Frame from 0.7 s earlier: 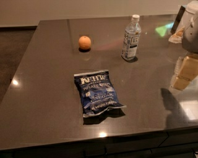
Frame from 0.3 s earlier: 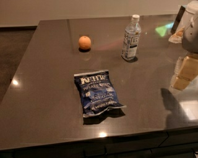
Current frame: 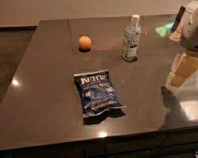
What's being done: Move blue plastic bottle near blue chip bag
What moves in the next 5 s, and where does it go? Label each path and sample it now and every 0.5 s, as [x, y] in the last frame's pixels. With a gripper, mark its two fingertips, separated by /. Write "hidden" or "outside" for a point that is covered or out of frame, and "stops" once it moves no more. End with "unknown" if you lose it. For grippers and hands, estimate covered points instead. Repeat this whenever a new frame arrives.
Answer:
robot gripper: [169, 87]/[171, 38] [159, 77]/[171, 34] [151, 67]/[170, 31] [145, 58]/[167, 27] [138, 52]/[160, 24] [132, 49]/[155, 22] [127, 46]/[150, 21] [124, 44]/[145, 21] [123, 42]/[140, 23] [126, 40]/[134, 30] [125, 41]/[132, 31]

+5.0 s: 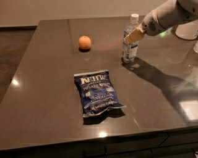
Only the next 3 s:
clear plastic bottle with blue label: [131, 40] [127, 42] [123, 46] [123, 51] [123, 54] [122, 56] [121, 56]
robot gripper: [125, 41]/[132, 31] [122, 45]/[128, 34] [119, 49]/[125, 39] [119, 54]/[125, 43] [118, 57]/[125, 46] [118, 59]/[124, 47] [117, 60]/[124, 48]

